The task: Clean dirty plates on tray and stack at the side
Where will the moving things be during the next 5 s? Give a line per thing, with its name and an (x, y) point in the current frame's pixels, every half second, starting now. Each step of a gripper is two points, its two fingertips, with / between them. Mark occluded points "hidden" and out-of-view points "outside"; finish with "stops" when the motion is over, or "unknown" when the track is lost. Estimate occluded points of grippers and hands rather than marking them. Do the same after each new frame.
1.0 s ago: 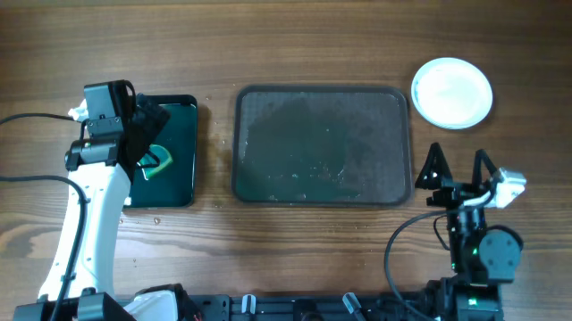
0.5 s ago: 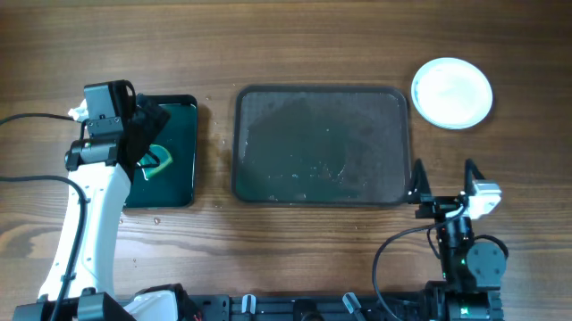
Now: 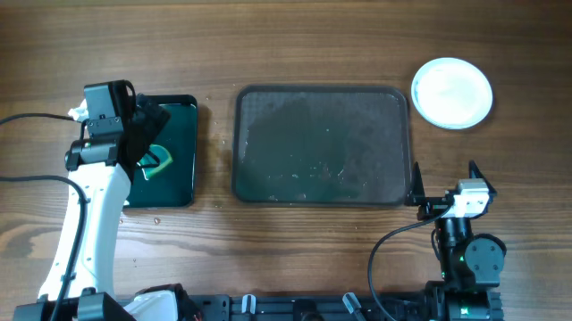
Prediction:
robot's left gripper: (127, 147)/(155, 111) (127, 147)/(155, 111) (127, 147)/(155, 111) (127, 147)/(155, 111) (128, 159)/(156, 123) (128, 180)/(167, 160) (133, 173)/(176, 163) (148, 173)/(191, 168) stops

